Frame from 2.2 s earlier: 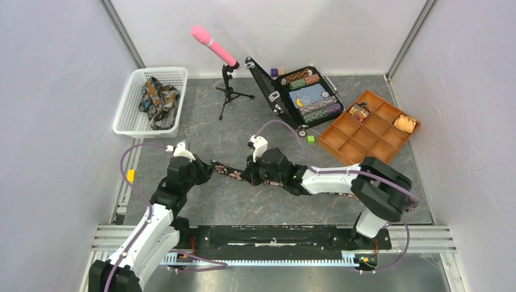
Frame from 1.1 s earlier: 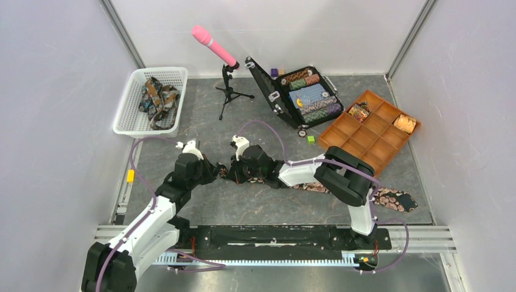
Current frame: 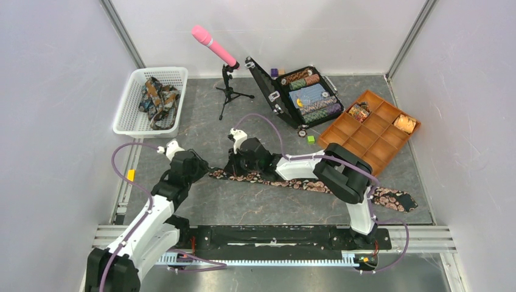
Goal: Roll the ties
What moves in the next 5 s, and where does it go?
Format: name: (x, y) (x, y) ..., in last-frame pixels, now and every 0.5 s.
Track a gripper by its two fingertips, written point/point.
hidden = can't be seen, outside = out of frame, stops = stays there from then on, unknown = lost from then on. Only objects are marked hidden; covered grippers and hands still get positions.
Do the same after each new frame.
robot's left gripper: (197, 169)/(205, 163) (200, 169)/(200, 169) (208, 172)/(208, 172) (211, 167)/(211, 167) (214, 165)/(214, 165) (216, 167)/(216, 167) (199, 164)/(199, 164) (206, 170)/(206, 170) (209, 174)/(209, 174) (212, 173)/(212, 173) (216, 168)/(216, 168)

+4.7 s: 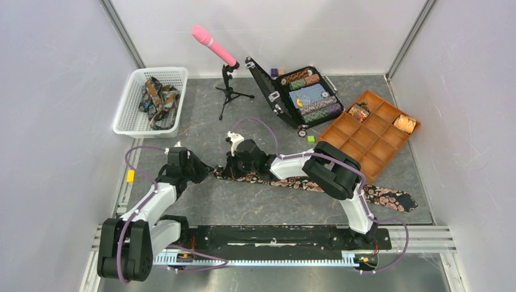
robot's right gripper: (224, 174)/(224, 174) (224, 174)/(224, 174) (224, 174)/(224, 174) (224, 174)/(224, 174) (227, 173)/(227, 173) (227, 173)/(227, 173) (232, 168)/(232, 168) (237, 171)/(237, 171) (237, 174)/(237, 174) stops

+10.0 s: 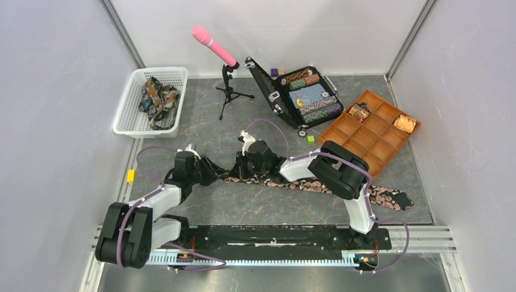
robot's left gripper: (222, 175)/(226, 172) (224, 175)/(225, 174) (224, 172)/(225, 171) (226, 172)/(227, 172) (227, 173)/(227, 173) (227, 173)/(227, 172) (227, 172)/(228, 172) (228, 174)/(229, 174) (227, 177)/(228, 177) (229, 180)/(229, 180) (233, 182)/(234, 182)
robot's right gripper: (230, 174)/(230, 174) (230, 174)/(230, 174) (234, 171)/(235, 171) (254, 178)/(255, 178) (256, 177)/(256, 177) (258, 172)/(258, 172) (265, 169)/(265, 169) (277, 156)/(280, 156) (283, 156)/(286, 156) (289, 152)/(293, 152) (292, 151)/(295, 150)

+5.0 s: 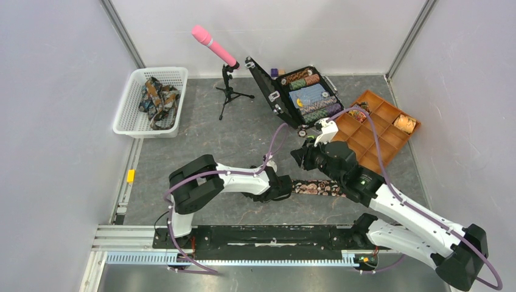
robot's left gripper: (234, 182)/(234, 182) (238, 185)/(238, 185) (236, 183)/(240, 187) (238, 185)/(239, 186) (236, 183)/(240, 186) (239, 182)/(243, 185) (239, 180)/(244, 185) (240, 179)/(246, 184) (245, 168)/(256, 171) (221, 170)/(229, 167) (224, 179)/(232, 175)
robot's right gripper: (292, 151)/(296, 150) (295, 149)/(301, 148) (295, 149)/(304, 147) (295, 149)/(304, 147) (294, 149)/(304, 147) (294, 149)/(304, 147) (295, 149)/(305, 146) (302, 143)/(313, 142) (301, 138)/(312, 138) (255, 170)/(259, 168) (243, 180)/(243, 180)

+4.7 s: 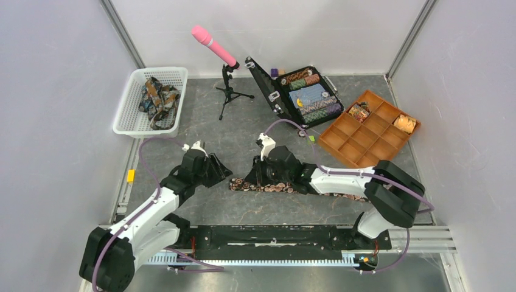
robot's left gripper: (224, 177)/(231, 173) (224, 179)/(232, 174) (224, 181)/(231, 176) (222, 183)/(233, 177) (225, 185)/(235, 179) (229, 185)/(238, 180) (234, 185)/(240, 182) (236, 185)/(239, 183) (235, 181)/(237, 181) (228, 173)/(231, 172) (228, 173)/(231, 173)
robot's right gripper: (246, 179)/(247, 178) (241, 181)/(241, 181) (242, 184)/(242, 184) (243, 185)/(243, 185) (245, 186)/(245, 186) (245, 186)/(245, 186) (245, 186)/(245, 186) (245, 186)/(245, 186) (248, 177)/(248, 177) (264, 168)/(264, 168) (275, 162)/(275, 162)

